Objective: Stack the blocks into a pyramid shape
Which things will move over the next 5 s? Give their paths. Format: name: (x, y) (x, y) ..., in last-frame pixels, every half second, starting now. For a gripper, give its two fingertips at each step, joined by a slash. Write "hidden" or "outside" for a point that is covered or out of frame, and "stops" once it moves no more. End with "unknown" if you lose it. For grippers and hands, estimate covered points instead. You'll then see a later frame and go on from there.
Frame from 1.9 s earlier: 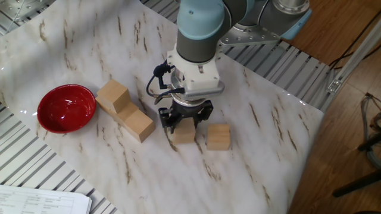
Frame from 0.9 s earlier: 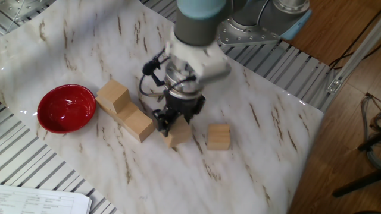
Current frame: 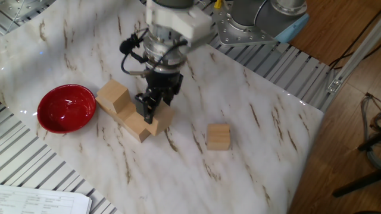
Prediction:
wooden cube: (158, 117) (156, 114) (156, 110) (165, 104) (177, 95) (183, 87) (180, 87) (177, 90) (173, 98) stops
gripper: (158, 115)/(158, 115) (155, 109)/(155, 109) (156, 109)/(155, 109) (165, 104)/(165, 104) (178, 94)/(178, 94) (184, 86)/(184, 86) (181, 86)/(181, 86) (178, 88)/(177, 88) (172, 99)/(172, 99) (172, 100)/(172, 100) (176, 98)/(176, 99)

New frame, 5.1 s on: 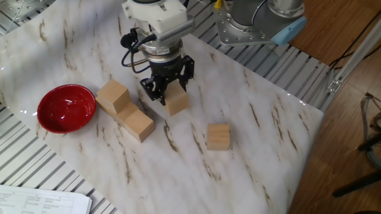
wooden cube: (175, 99) (168, 96) (165, 102) (161, 109) (157, 115) (152, 121) (146, 127) (143, 130) (141, 126) (134, 117) (125, 110)
gripper: (176, 97)/(175, 98) (169, 96)/(169, 96) (163, 100)/(162, 100) (160, 108)/(160, 108) (159, 113)/(159, 113) (157, 117)/(157, 118) (147, 127)/(146, 128) (145, 130)/(144, 130) (144, 127)/(144, 127) (135, 116)/(135, 116) (125, 110)/(124, 110)

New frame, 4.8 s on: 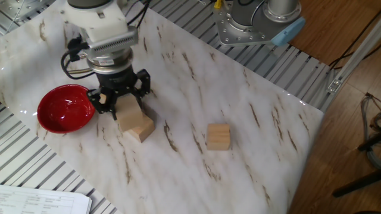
wooden cube: (129, 112) (122, 109) (123, 110) (120, 109) (125, 108) stops
gripper: (130, 113)/(130, 113) (122, 109)/(122, 109) (122, 110)/(121, 111) (120, 110)/(120, 110) (124, 108)/(123, 109) (127, 105)/(127, 105) (128, 105)/(128, 105) (128, 105)/(127, 105) (127, 106)/(127, 107) stops

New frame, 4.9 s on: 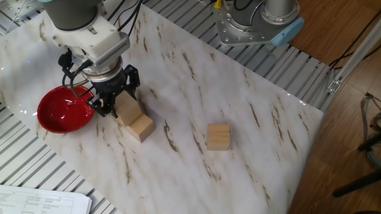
gripper: (127, 108)/(127, 108) (127, 109)/(127, 109) (127, 110)/(127, 111) (128, 110)/(128, 111) (130, 108)/(130, 109) (130, 109)/(128, 111) (130, 110)/(127, 113) (131, 109)/(127, 113) (133, 108)/(127, 113) (135, 104)/(124, 115) (136, 102)/(122, 117)

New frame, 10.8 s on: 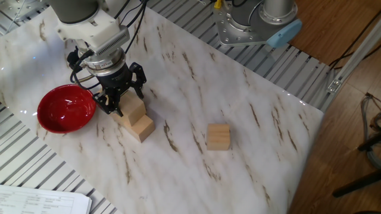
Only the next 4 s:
gripper: (142, 97)/(123, 114) (139, 95)/(117, 116) (139, 95)/(117, 116) (139, 98)/(120, 115) (137, 101)/(120, 116) (135, 103)/(119, 116) (136, 101)/(120, 115) (138, 100)/(122, 113) (138, 99)/(122, 113)

